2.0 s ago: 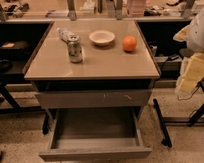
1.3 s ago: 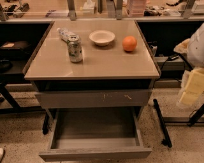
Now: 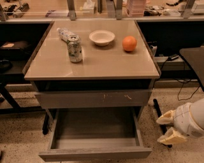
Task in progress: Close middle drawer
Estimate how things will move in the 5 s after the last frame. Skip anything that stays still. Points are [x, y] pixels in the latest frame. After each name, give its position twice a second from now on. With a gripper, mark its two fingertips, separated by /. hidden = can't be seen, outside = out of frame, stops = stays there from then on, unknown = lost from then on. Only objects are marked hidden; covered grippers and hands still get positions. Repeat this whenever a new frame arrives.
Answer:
robot gripper: [157, 121]/[158, 140] [157, 128]/[157, 132] [152, 131]/[153, 135] [147, 136]/[147, 139] [146, 141]/[146, 144] [141, 147]/[141, 149] [131, 153]/[132, 156] [124, 156]/[125, 159] [117, 159]/[118, 162] stops

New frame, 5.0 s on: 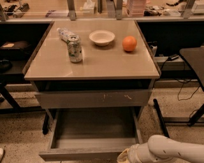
gray middle drawer: [95, 133] [95, 129] [95, 120] [95, 117] [94, 115] stops
robot gripper: [117, 159]/[118, 161] [118, 152]/[120, 162] [120, 142]/[120, 162] [118, 125]/[117, 136] [116, 126]/[116, 129] [117, 126]/[117, 129] [118, 131]/[118, 134] [116, 131]/[117, 134] [115, 131]/[115, 134] stops

